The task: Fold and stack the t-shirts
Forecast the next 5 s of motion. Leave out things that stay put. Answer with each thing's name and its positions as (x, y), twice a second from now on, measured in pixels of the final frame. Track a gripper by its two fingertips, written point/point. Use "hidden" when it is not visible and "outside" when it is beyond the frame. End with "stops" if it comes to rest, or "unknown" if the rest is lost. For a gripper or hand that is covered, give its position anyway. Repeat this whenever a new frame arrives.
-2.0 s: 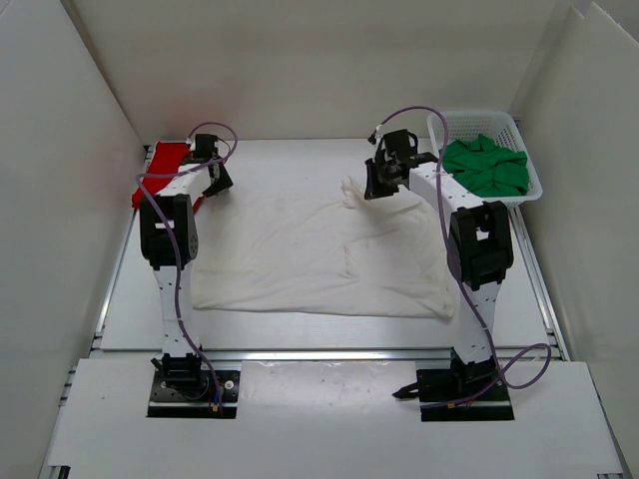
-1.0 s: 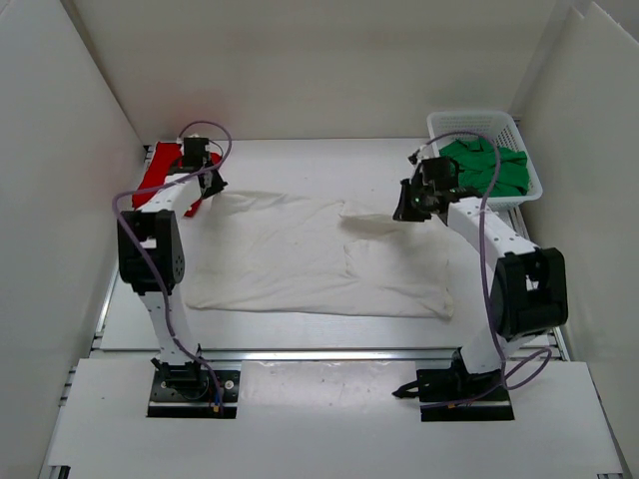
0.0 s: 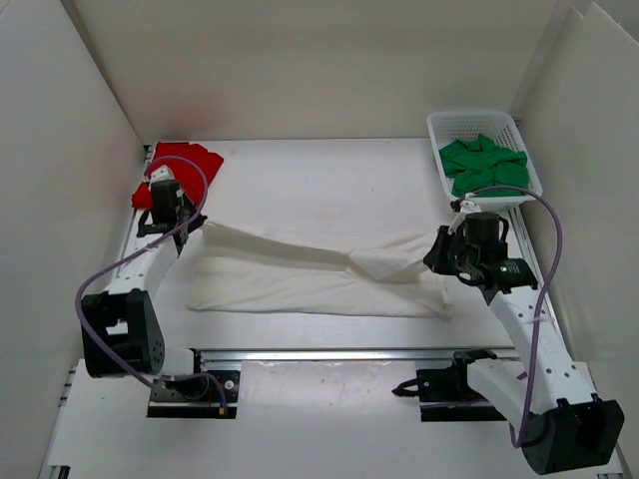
robot's left gripper: (197, 215)/(197, 215) (194, 252)/(199, 248) (224, 234)/(231, 229) (272, 264)/(279, 262) stops
robot's right gripper: (423, 260)/(426, 260) (424, 286)/(427, 286) (428, 293)/(435, 293) (361, 297)/(365, 295) (372, 296)/(380, 293) (369, 297)/(379, 294) (376, 290)/(379, 290) (371, 290)/(373, 289) (392, 287)/(397, 286) (366, 300)/(371, 299) (374, 302)/(381, 300)

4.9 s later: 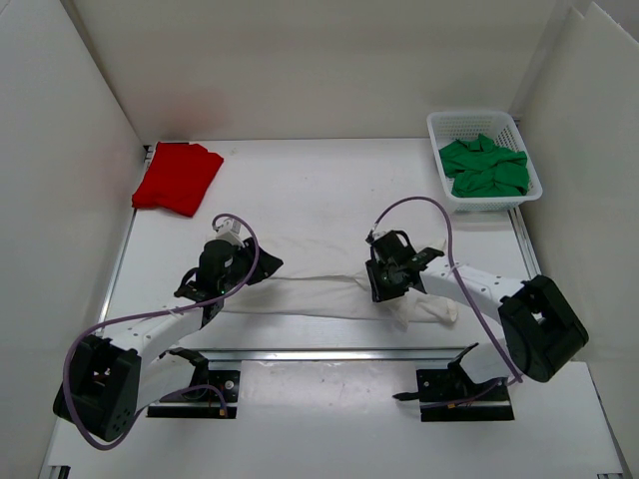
robot's left gripper: (274, 263)/(281, 261) (275, 263)/(282, 261) (275, 263)/(282, 260) (284, 265)/(291, 264) (327, 296)/(334, 297) (318, 293)/(325, 293) (306, 297)/(312, 297) (299, 300)/(306, 300) (345, 294)/(353, 295) (353, 292)/(362, 293) (361, 295)/(361, 295)
robot's right gripper: (373, 299)/(381, 297) (378, 299)/(380, 299) (354, 300)/(357, 299) (390, 258)/(396, 259) (432, 251)/(441, 258) (435, 245)/(441, 249) (439, 222)/(441, 224) (435, 225)/(444, 229) (406, 267)/(408, 267) (406, 277)/(408, 278) (407, 285)/(410, 286)

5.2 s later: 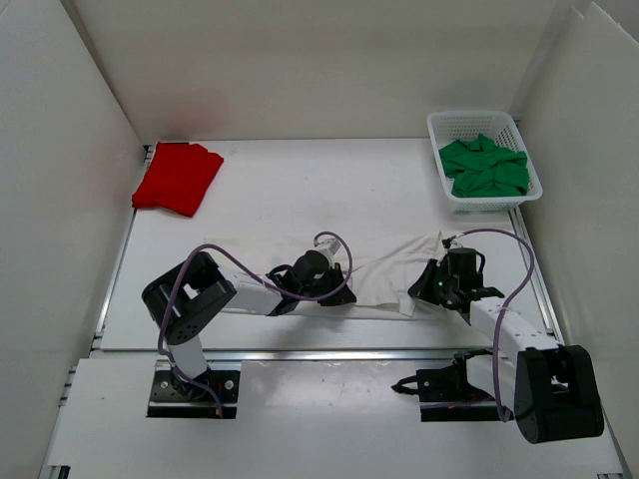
white t-shirt: (323, 276) (323, 276) (323, 276) (321, 273) (312, 256) (302, 229) (302, 229) (302, 229) (309, 235) (333, 255) (333, 255)
robot's left gripper: (356, 298)/(356, 298) (343, 297)/(346, 297) (320, 272)/(325, 271) (256, 263)/(258, 260) (244, 248)/(248, 244) (267, 273)/(269, 272) (266, 264)/(266, 264) (270, 265)/(270, 265) (274, 268)/(274, 268) (276, 278)/(278, 278) (272, 284)/(275, 283)
robot's right gripper: (409, 289)/(412, 291) (410, 288)/(413, 290) (403, 269)/(405, 270) (384, 277)/(387, 278) (351, 199)/(352, 200) (343, 154)/(345, 154) (325, 224)/(330, 222) (312, 267)/(325, 268) (317, 261)/(319, 262) (388, 241)/(400, 247) (393, 204)/(407, 211)

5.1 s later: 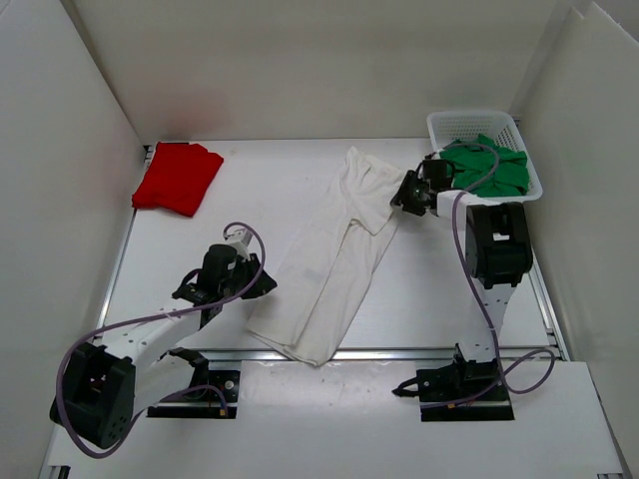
white t-shirt: (333, 255) (331, 232) (330, 232) (330, 232) (330, 232) (328, 243) (329, 234) (332, 221) (332, 214) stops
robot's left gripper: (273, 283)/(276, 283) (271, 284)/(275, 284) (266, 297)/(290, 296) (277, 310)/(289, 311) (285, 318)/(285, 318) (283, 330)/(283, 330) (284, 314)/(284, 314) (288, 250)/(288, 250) (291, 220)/(291, 220) (279, 212)/(291, 206) (309, 260)/(311, 259)
robot's right gripper: (391, 202)/(402, 207) (356, 161)/(365, 164) (371, 153)/(386, 154) (379, 312)/(393, 314) (367, 322)/(372, 323) (365, 328)/(367, 328) (373, 306)/(375, 306) (380, 244)/(382, 245) (375, 218)/(377, 219) (372, 208)/(381, 211) (328, 232)/(330, 232)

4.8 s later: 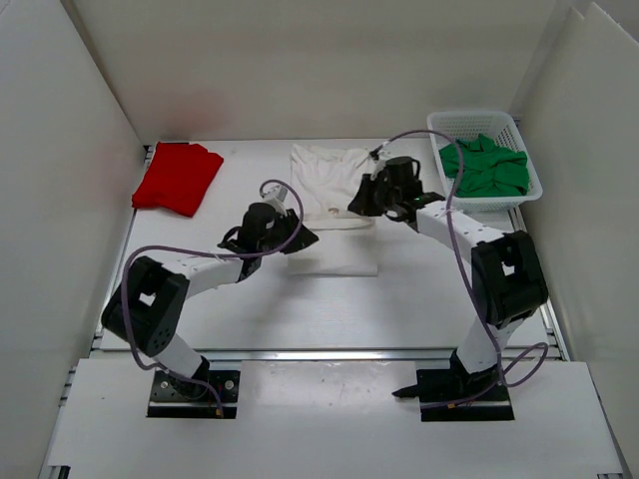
robot's left gripper: (313, 237)/(316, 236) (305, 267)/(307, 266) (300, 269)/(303, 268) (302, 267)/(304, 266) (283, 276)/(299, 271) (278, 276)/(291, 273) (287, 277)/(287, 277) (273, 320)/(273, 320) (290, 221)/(290, 221) (298, 201)/(298, 201) (280, 185)/(283, 183)
robot's right gripper: (348, 208)/(351, 208) (328, 235)/(330, 235) (338, 198)/(340, 198) (360, 262)/(362, 263) (372, 269)/(378, 270) (366, 278)/(375, 280) (367, 279)/(369, 280) (361, 334)/(363, 334) (380, 231)/(382, 231) (377, 189)/(379, 190) (369, 172)/(379, 176)

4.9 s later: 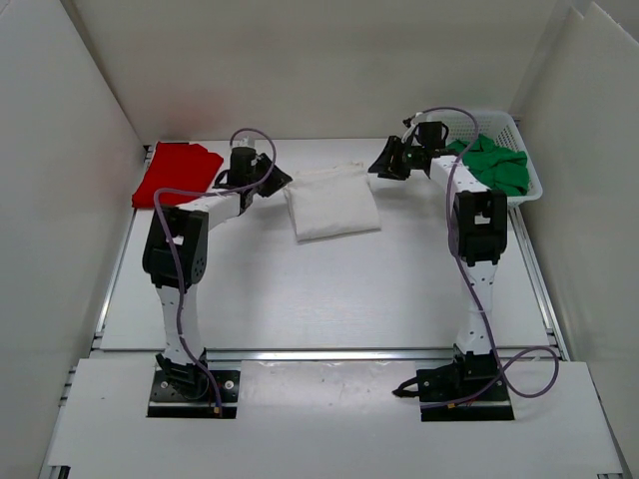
white t-shirt: (332, 203) (330, 206) (325, 221) (320, 236) (319, 237) (319, 237) (320, 237) (331, 208) (229, 176) (175, 177) (175, 178)
red folded t-shirt: (177, 178) (177, 178) (177, 178) (177, 178) (177, 178) (177, 178) (177, 178) (177, 178) (174, 180) (166, 185) (166, 186)
robot's left gripper: (286, 183)/(290, 179) (322, 212)/(324, 211) (303, 254)/(303, 253) (304, 227)/(305, 227) (285, 217)/(286, 216) (264, 213)/(272, 206) (270, 241)/(281, 235) (314, 207)/(314, 207) (208, 137)/(208, 137) (166, 206)/(171, 181) (288, 206)/(308, 198)
robot's right gripper: (369, 171)/(378, 175) (353, 192)/(355, 192) (355, 251)/(357, 251) (349, 219)/(351, 219) (343, 213)/(345, 214) (339, 200)/(349, 204) (343, 230)/(357, 233) (358, 241)/(370, 244) (360, 248)/(371, 251) (348, 262)/(361, 263) (396, 182)/(398, 182)

